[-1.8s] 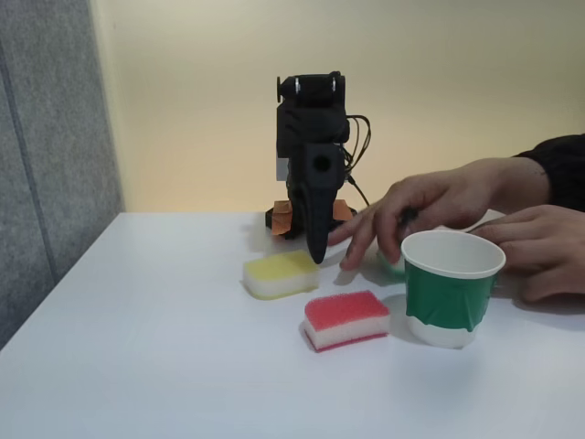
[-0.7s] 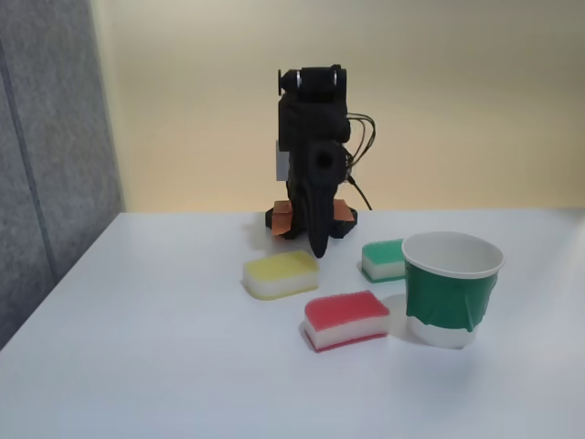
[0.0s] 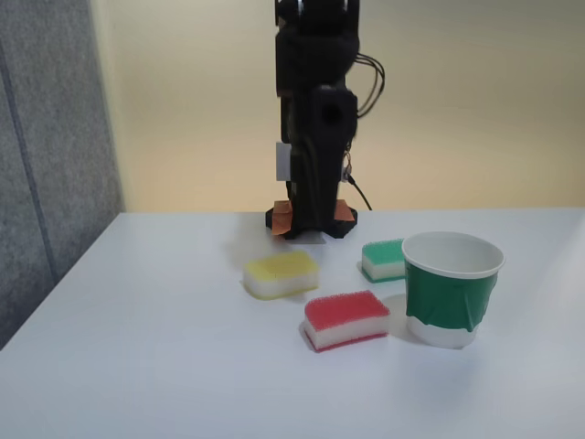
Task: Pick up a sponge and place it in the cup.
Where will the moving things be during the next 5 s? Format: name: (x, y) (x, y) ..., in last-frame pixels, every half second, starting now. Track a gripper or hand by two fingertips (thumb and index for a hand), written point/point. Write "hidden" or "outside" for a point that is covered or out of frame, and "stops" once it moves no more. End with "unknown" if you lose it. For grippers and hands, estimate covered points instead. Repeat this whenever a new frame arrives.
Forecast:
red and white sponge: (346, 320) (346, 320) (346, 320) (346, 320) (364, 346) (385, 379) (407, 411) (408, 414) (392, 279) (402, 230) (419, 211)
black robot gripper: (322, 225)/(325, 230) (324, 299)/(328, 308) (326, 271)/(338, 275) (333, 284)/(356, 301) (344, 317)/(367, 334) (358, 355)/(379, 367) (372, 392)/(391, 400) (377, 393)/(391, 403) (361, 249)/(376, 256) (375, 201)/(388, 208) (398, 187)/(408, 193)

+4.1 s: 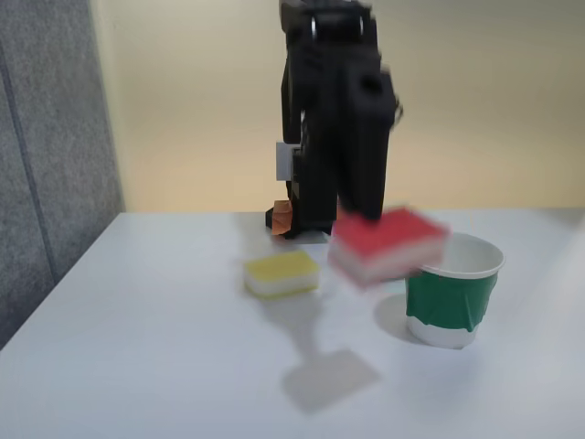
red and white sponge: (388, 246) (406, 227) (423, 207) (440, 187) (446, 239) (452, 247) stops
black robot gripper: (356, 213)/(372, 219) (380, 198)/(392, 205) (403, 184)/(412, 190) (426, 169)/(432, 175) (441, 185)/(453, 190) (420, 177)/(456, 185) (383, 206)/(407, 213) (345, 235)/(358, 241) (315, 258)/(318, 263) stops

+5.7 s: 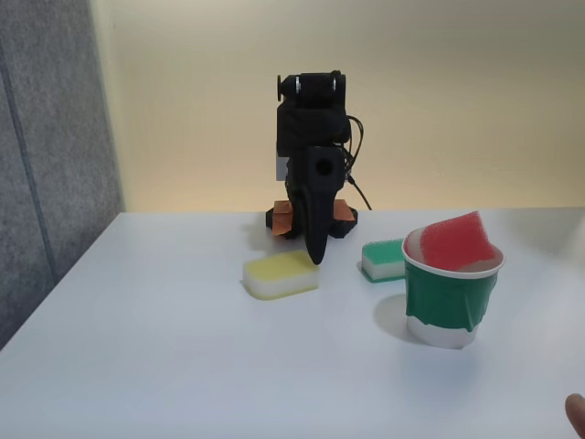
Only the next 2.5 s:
human hand on the right: (572, 399)/(583, 437) (563, 398)/(583, 437) (554, 399)/(583, 437) (549, 403)/(583, 437) (550, 406)/(583, 437) (550, 408)/(583, 437)

